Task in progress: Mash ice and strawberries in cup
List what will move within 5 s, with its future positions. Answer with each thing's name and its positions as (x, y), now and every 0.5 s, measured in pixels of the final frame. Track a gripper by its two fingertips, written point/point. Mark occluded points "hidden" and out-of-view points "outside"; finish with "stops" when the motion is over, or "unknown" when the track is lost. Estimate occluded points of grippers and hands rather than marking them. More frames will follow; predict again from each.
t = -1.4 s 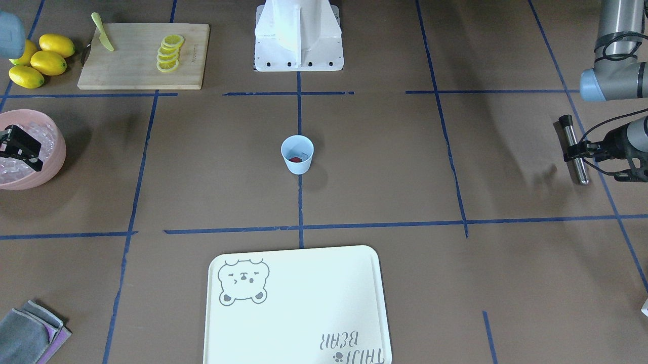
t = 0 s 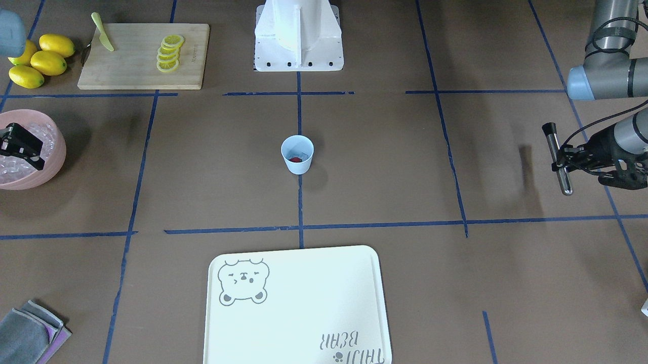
steel muddler with black tip: (558, 158) (477, 151) (397, 145) (353, 139) (326, 135) (298, 130) (293, 130) stops
robot's left gripper: (562, 170)/(553, 168) (496, 165)/(486, 160) (408, 150)/(398, 140) (326, 136)/(316, 126) (291, 130)/(282, 121) (293, 132)/(284, 123) (288, 127)/(280, 118) (289, 132)/(282, 124) (289, 132)/(282, 124) (289, 131)/(281, 123) (284, 123)/(276, 115)

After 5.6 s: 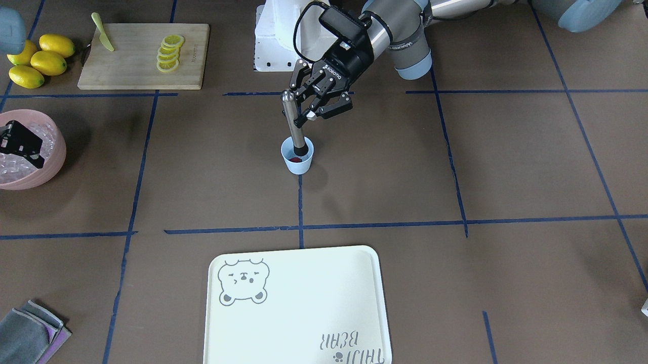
steel muddler with black tip: (295, 123) (346, 154) (409, 175) (501, 171) (548, 163) (560, 150) (572, 138) (573, 142) (575, 146) stops
robot's left gripper: (293, 126)/(284, 118) (328, 157)/(317, 150) (409, 191)/(397, 186) (512, 194)/(499, 191) (564, 158)/(553, 158) (579, 139)/(568, 139) (580, 148)/(569, 148) (581, 156)/(570, 156) (583, 158)/(572, 159) stops

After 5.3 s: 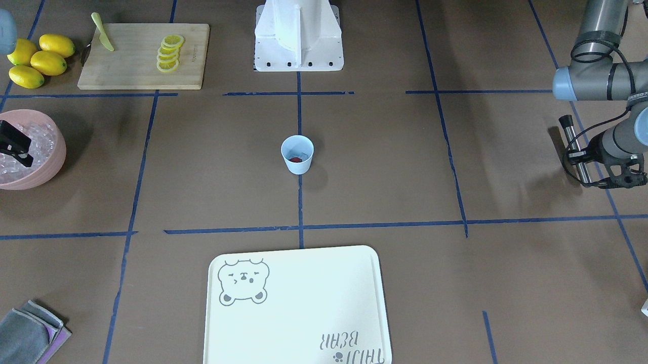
robot's left gripper: (584, 160)/(573, 161) (590, 163)/(569, 164) (600, 164)/(570, 167) (620, 157)/(582, 159) outside/(629, 138) outside outside outside outside outside outside
robot's right gripper: (30, 164)/outside (30, 163)/outside (31, 160)/outside (30, 156)/outside outside outside outside outside outside outside outside

